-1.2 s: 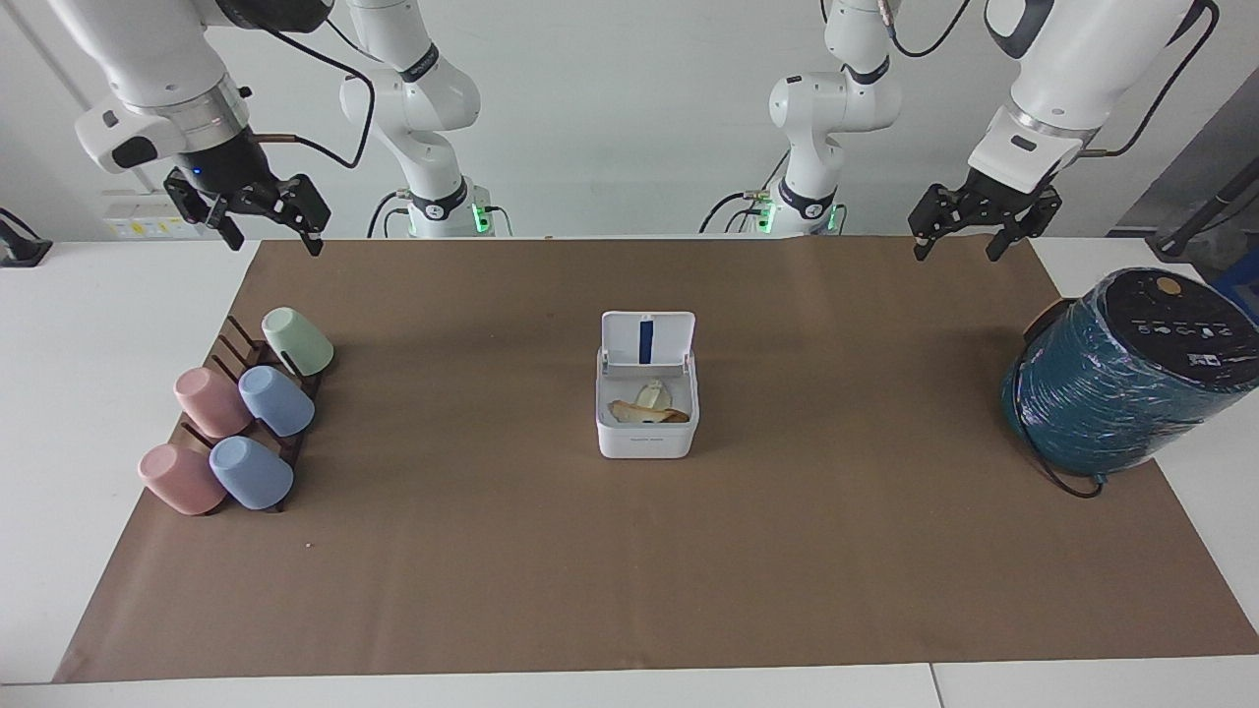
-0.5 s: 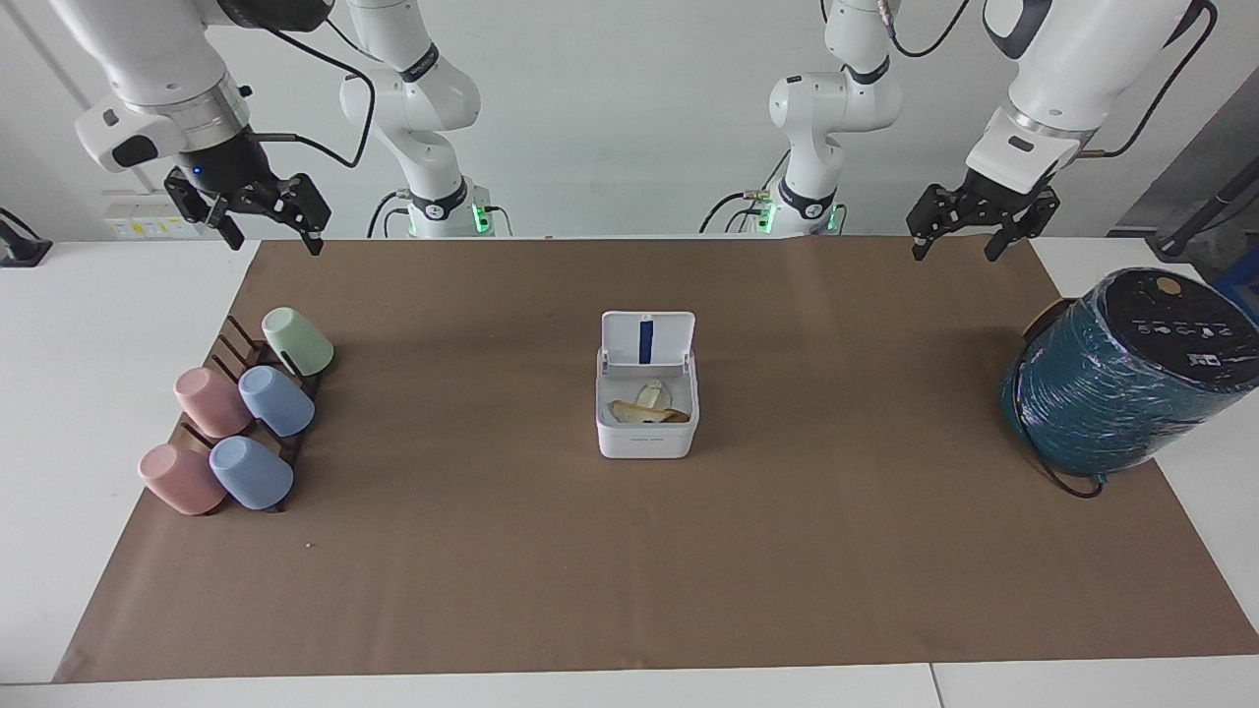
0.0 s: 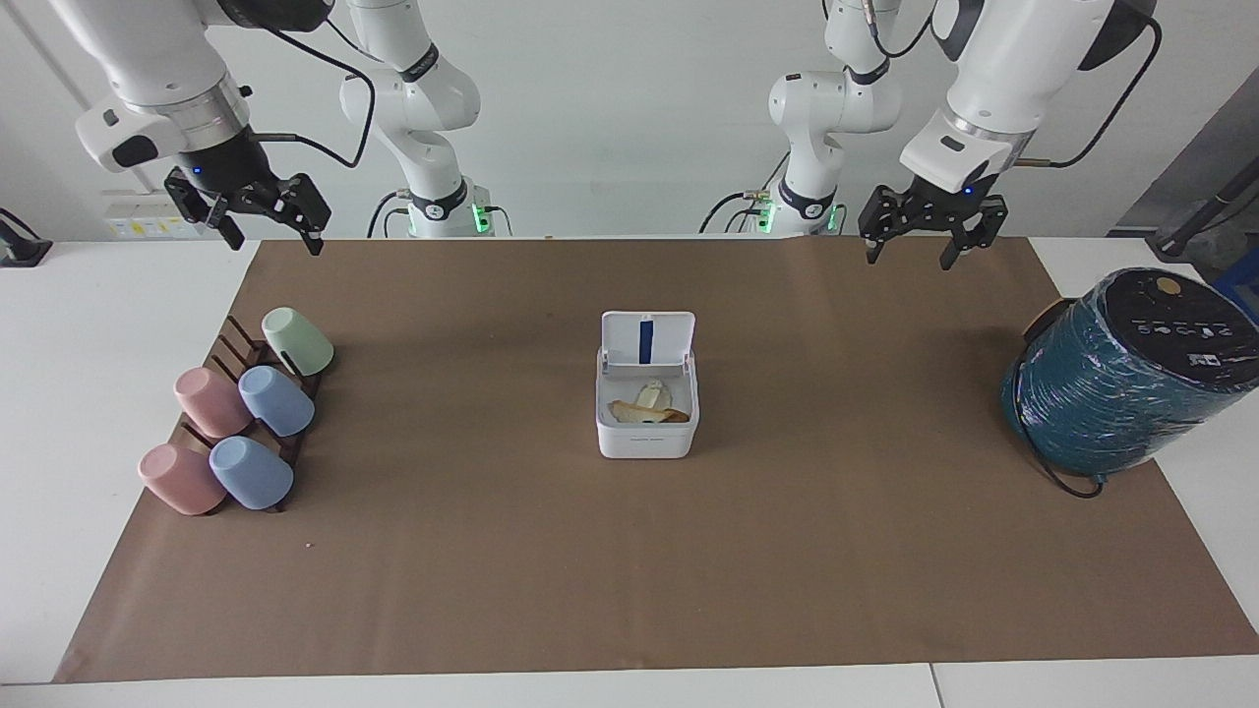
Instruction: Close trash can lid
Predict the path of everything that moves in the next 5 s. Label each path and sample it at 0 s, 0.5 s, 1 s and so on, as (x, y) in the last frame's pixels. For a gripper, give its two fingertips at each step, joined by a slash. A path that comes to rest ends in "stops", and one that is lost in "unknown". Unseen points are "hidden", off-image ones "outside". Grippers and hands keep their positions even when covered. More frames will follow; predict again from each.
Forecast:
white trash can lid: (647, 338) (647, 338) (647, 338) (647, 339) (647, 347) (646, 369) (645, 382) stops
robot's left gripper: (874, 259)/(943, 264) (795, 274)/(814, 278) (717, 280)/(717, 280) (651, 308)/(652, 308) (647, 340)/(648, 341) (651, 379)/(651, 379) (643, 410)/(644, 410) (641, 417)/(642, 417) (642, 417)/(642, 417) (646, 413)/(646, 413) (664, 379)/(665, 379)

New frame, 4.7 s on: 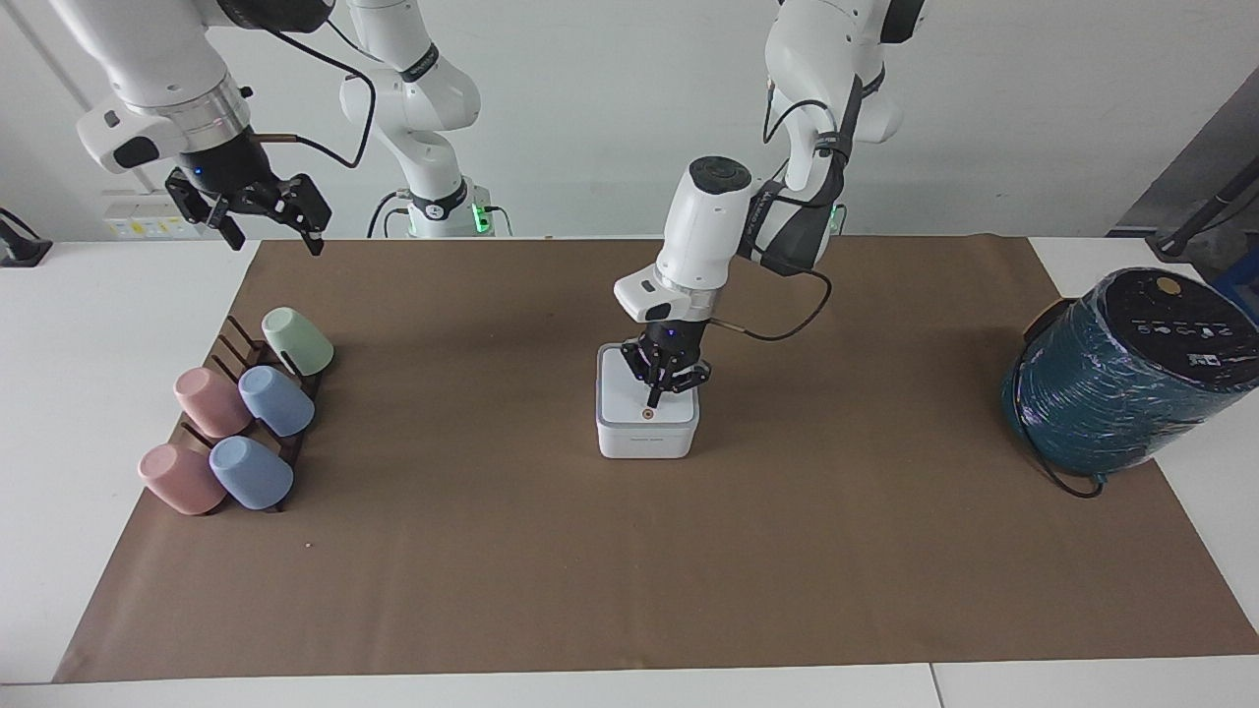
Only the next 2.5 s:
robot's left gripper: (652, 406)/(653, 406) (675, 368)/(676, 368) (760, 333)/(795, 339) (857, 298)/(922, 299) (928, 278)/(994, 277) (962, 251)/(1032, 253)

